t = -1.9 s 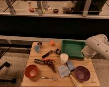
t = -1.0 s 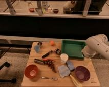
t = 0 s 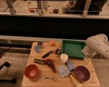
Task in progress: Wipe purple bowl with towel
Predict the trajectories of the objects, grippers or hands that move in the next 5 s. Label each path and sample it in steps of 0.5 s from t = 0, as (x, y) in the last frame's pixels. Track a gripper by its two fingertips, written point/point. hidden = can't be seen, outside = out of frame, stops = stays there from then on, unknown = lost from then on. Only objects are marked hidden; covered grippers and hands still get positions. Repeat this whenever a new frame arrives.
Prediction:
robot's right gripper: (85, 64)/(82, 51) (85, 64)/(82, 51) (85, 65)/(81, 52) (82, 67)/(78, 54) (77, 69)/(73, 56) (74, 72)/(69, 59) (72, 73)/(67, 60) (69, 75)/(65, 62) (67, 77)/(62, 65) (66, 79)/(61, 66) (65, 80)/(61, 67)

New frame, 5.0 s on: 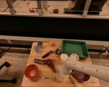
light blue towel: (64, 71) (64, 71) (64, 71) (64, 72) (64, 72) (65, 71) (66, 70) (66, 68) (67, 67) (68, 66) (68, 66)
robot's right gripper: (65, 80)/(61, 67) (64, 80)/(60, 67) (63, 79)/(59, 67) (63, 78)/(60, 68) (62, 74)/(61, 71) (62, 72)/(62, 71) (62, 70)/(62, 69) (62, 68)/(62, 67) (63, 66)/(63, 66) (64, 66)/(63, 65) (64, 66)/(64, 65)

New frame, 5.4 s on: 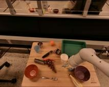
light blue towel: (68, 66) (69, 66) (71, 65) (74, 65) (77, 65) (79, 66) (79, 67) (80, 68) (81, 69) (81, 70) (82, 72)
robot's right gripper: (65, 66)/(65, 65) (66, 65)/(66, 65) (67, 65)/(67, 64) (70, 64)/(70, 64) (73, 64)/(73, 63) (75, 64)/(75, 64) (76, 66)/(76, 65) (76, 67)/(76, 66) (77, 68)/(77, 67) (78, 69)/(78, 68) (78, 71)/(78, 70)

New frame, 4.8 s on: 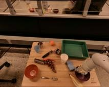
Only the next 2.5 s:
light blue towel: (82, 71) (81, 73) (79, 73) (78, 73) (77, 72) (76, 71)
purple bowl: (82, 74) (82, 74) (81, 74) (79, 74) (78, 74) (77, 74)
yellow banana: (75, 82) (75, 82) (75, 82) (75, 82) (74, 83) (74, 83)
robot's right gripper: (78, 70)/(78, 69) (78, 72)/(78, 71) (76, 73)/(75, 72) (74, 73)/(73, 72) (72, 71)/(72, 70) (73, 70)/(73, 69)

